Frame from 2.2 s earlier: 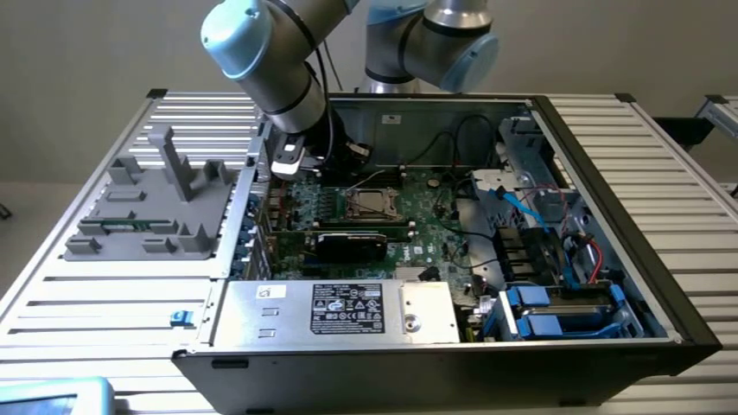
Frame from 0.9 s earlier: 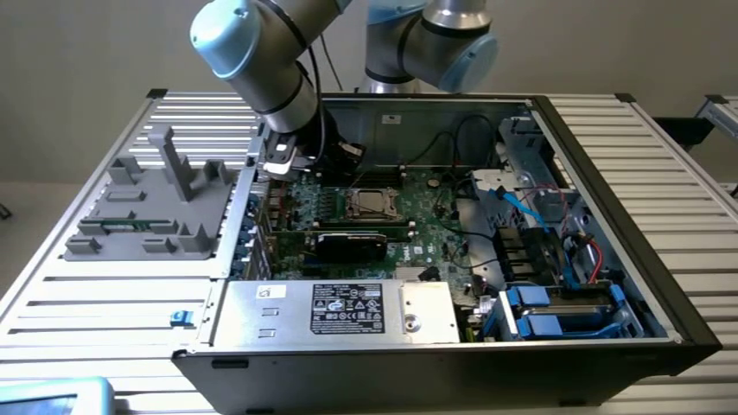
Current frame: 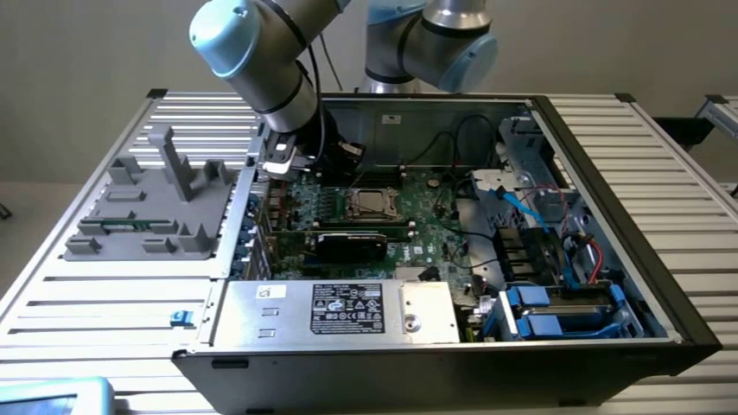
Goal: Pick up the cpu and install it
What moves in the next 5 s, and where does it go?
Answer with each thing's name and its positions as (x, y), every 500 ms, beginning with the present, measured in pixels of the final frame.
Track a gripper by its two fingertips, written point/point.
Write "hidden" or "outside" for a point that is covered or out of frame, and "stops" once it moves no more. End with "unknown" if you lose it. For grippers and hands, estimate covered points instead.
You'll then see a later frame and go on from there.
thin metal CPU socket lever: (359, 174) (360, 175) (362, 177) (364, 178) (366, 180) (366, 181) (367, 183) stops

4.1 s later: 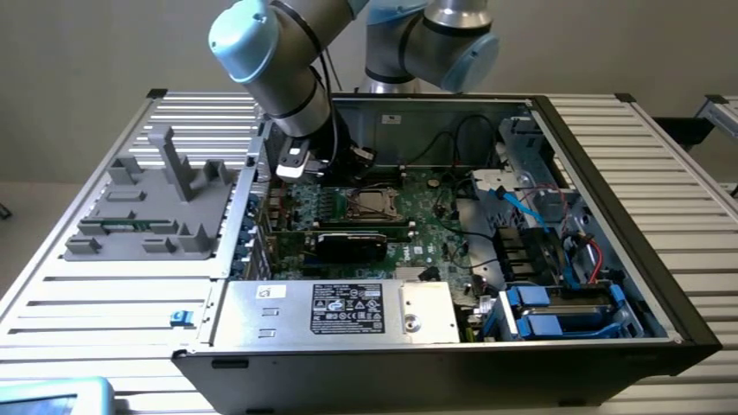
gripper: (358, 184)/(359, 184) (359, 185)/(360, 185) (361, 185)/(361, 185) (363, 185)/(364, 185) (365, 185)/(366, 185) (366, 185)/(367, 185) (368, 185)/(368, 185) (369, 185)/(370, 185) (371, 185)/(371, 185) stops

